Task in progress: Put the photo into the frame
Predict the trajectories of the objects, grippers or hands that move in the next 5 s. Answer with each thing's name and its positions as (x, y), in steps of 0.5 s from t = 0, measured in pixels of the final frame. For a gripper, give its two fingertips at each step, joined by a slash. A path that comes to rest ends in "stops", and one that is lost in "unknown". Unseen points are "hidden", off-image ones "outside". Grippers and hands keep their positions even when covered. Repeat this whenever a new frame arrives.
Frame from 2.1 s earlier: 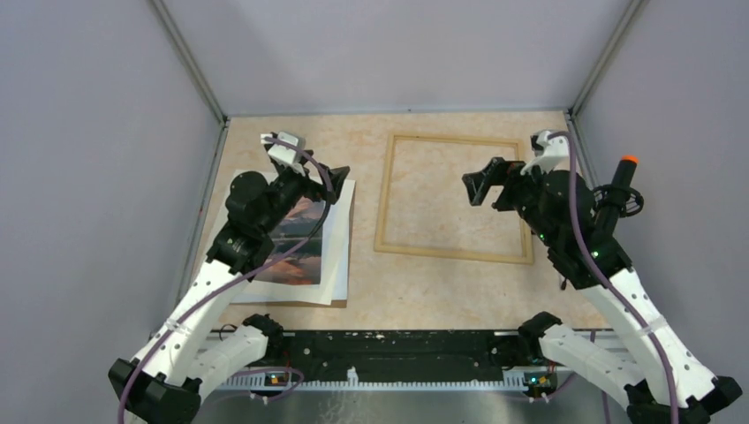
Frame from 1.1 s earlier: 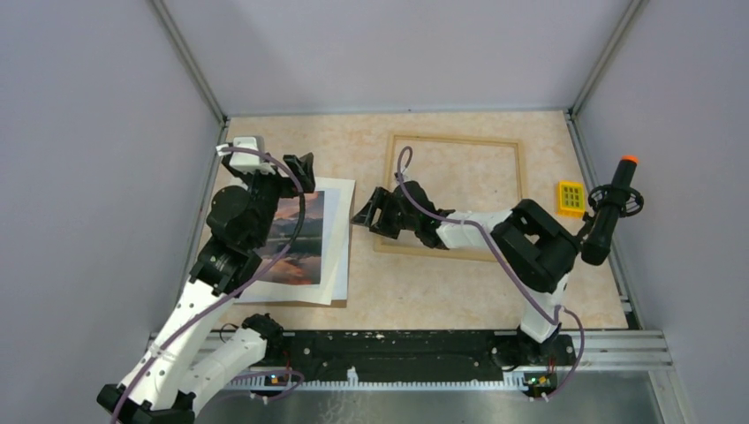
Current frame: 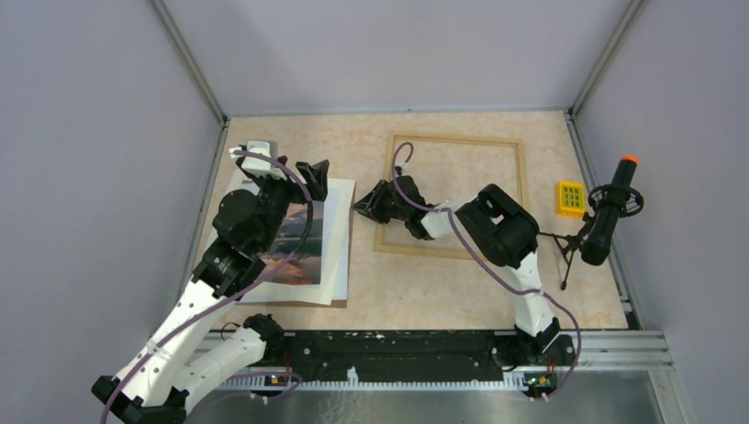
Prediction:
robot's left gripper: (287, 156)/(325, 160) (291, 157)/(328, 161) (312, 163)/(348, 169) (353, 202)/(384, 211) (361, 250)/(389, 253) (367, 236)/(390, 244) (361, 229)/(383, 242) (350, 221)/(377, 230) (326, 199)/(352, 189) (330, 186)/(351, 172) (332, 180)/(353, 169)
robot's right gripper: (354, 205)/(359, 209) (359, 205)/(359, 206) (406, 184)/(407, 184) (430, 190)/(430, 191) (409, 212)/(422, 223) (395, 222)/(406, 231) (396, 225)/(399, 227) (410, 219)/(410, 219) (430, 191)/(430, 191) (448, 194)/(448, 194) (462, 191)/(463, 191)

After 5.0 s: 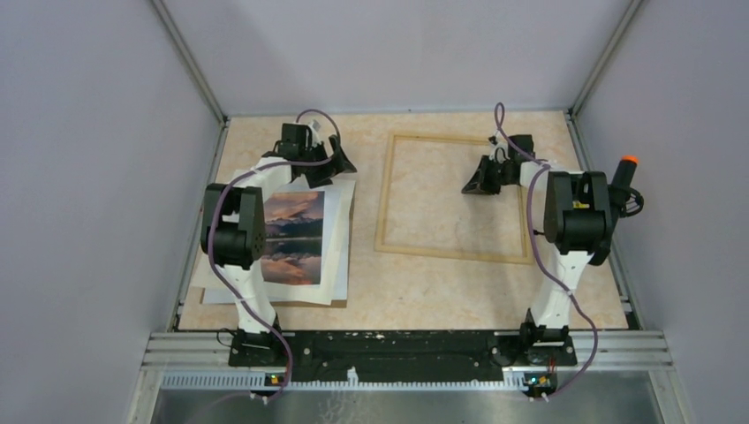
wooden picture frame: (454, 197) (454, 197) (454, 197) (454, 197) (448, 196) (440, 196) stops
robot's left gripper: (332, 181)/(354, 169) (342, 188)/(361, 176) (357, 193)/(373, 179) (350, 194)/(366, 179) (345, 187)/(362, 172) (330, 174)/(350, 161) (333, 185)/(352, 172) (333, 191)/(350, 180) (343, 199)/(352, 188) (345, 197)/(346, 195) (339, 191)/(339, 191)
robot's right gripper: (465, 191)/(465, 191) (477, 185)/(480, 186) (481, 178)/(500, 183) (509, 175)/(534, 182) (510, 180)/(517, 182) (489, 179)/(506, 182) (479, 174)/(498, 178) (461, 174)/(477, 178) stops

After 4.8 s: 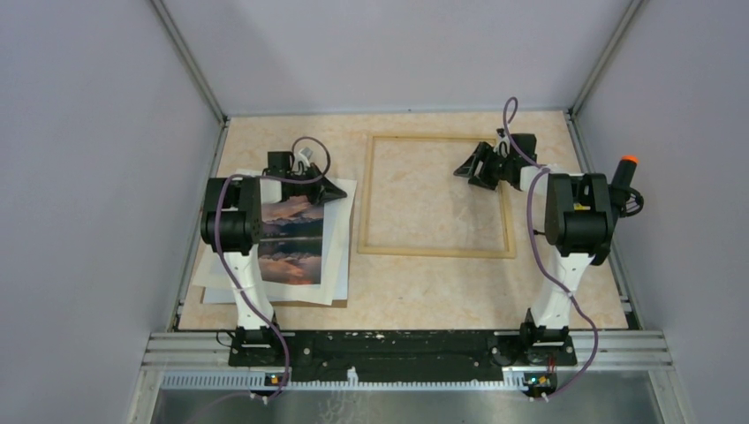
robot's left gripper: (345, 193)/(345, 193) (333, 193)/(333, 193) (326, 195)/(326, 195) (316, 194)/(316, 194) (316, 194)/(316, 194) (305, 189)/(305, 189) (298, 190)/(298, 190) (296, 192)/(296, 192) (293, 194)/(293, 194) (299, 194)/(299, 194) (317, 195)/(321, 187)
robot's right gripper: (455, 173)/(468, 181) (459, 165)/(472, 174) (453, 150)/(462, 160) (434, 146)/(442, 155) (435, 139)/(444, 148) (428, 137)/(439, 145) (414, 137)/(423, 145) (414, 143)/(419, 152) (405, 154)/(410, 162) (409, 171)/(411, 175) (430, 167)/(430, 167)

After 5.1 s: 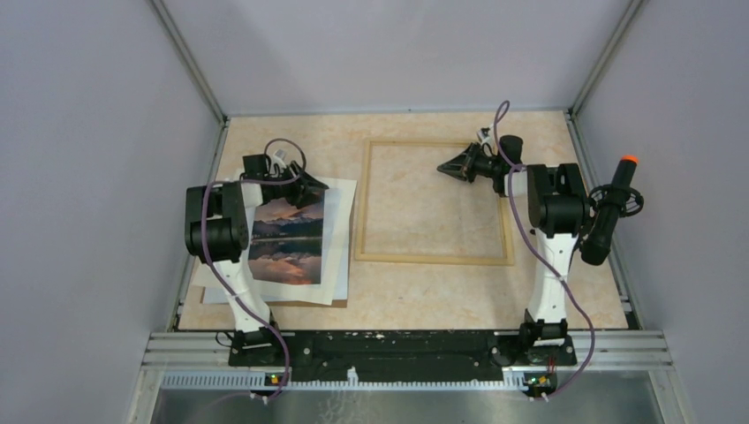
robot's left gripper: (321, 196)/(327, 186) (342, 195)/(347, 186) (359, 189)/(359, 187) (369, 186)/(369, 185) (376, 189)/(376, 189) stops
robot's right gripper: (437, 168)/(437, 168) (447, 175)/(447, 175) (457, 176)/(457, 176) (474, 171)/(474, 171) (475, 171)/(475, 171) (476, 170)/(476, 170) (476, 170)/(476, 170) (477, 164)/(477, 164) (478, 164)/(478, 164) (479, 170)/(479, 170) (480, 170)/(481, 170)

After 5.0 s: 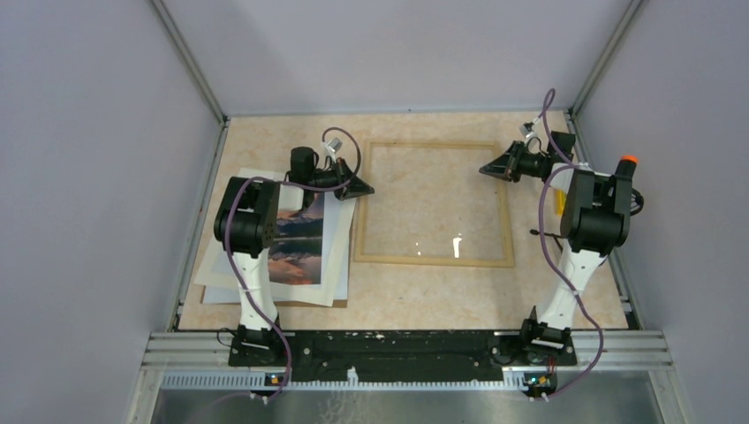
robot's right gripper: (480, 170)/(481, 170) (481, 173)/(482, 174) (482, 174)/(484, 176) (483, 176)/(486, 180) (484, 180)/(489, 184) (487, 184)/(492, 188) (492, 180)/(500, 185) (499, 177)/(509, 182) (502, 184)/(506, 186) stops

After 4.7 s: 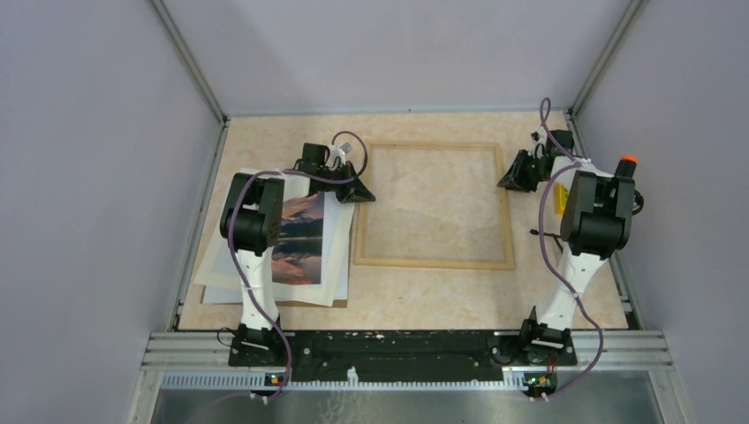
robot's left gripper: (375, 198)/(375, 198) (376, 199)/(376, 199) (375, 202)/(375, 201) (370, 204)/(378, 201) (366, 202)/(384, 199) (363, 201)/(386, 199) (359, 201)/(383, 201) (349, 172)/(377, 168) (347, 185)/(367, 176) (353, 193)/(372, 186) (354, 194)/(367, 189)
robot's right gripper: (499, 185)/(504, 187) (496, 183)/(503, 187) (496, 183)/(503, 187) (495, 183)/(502, 186) (495, 183)/(502, 186) (494, 183)/(501, 186) (493, 182)/(500, 186) (494, 182)/(506, 187) (469, 134)/(486, 139) (433, 129)/(446, 133) (430, 134)/(442, 137)

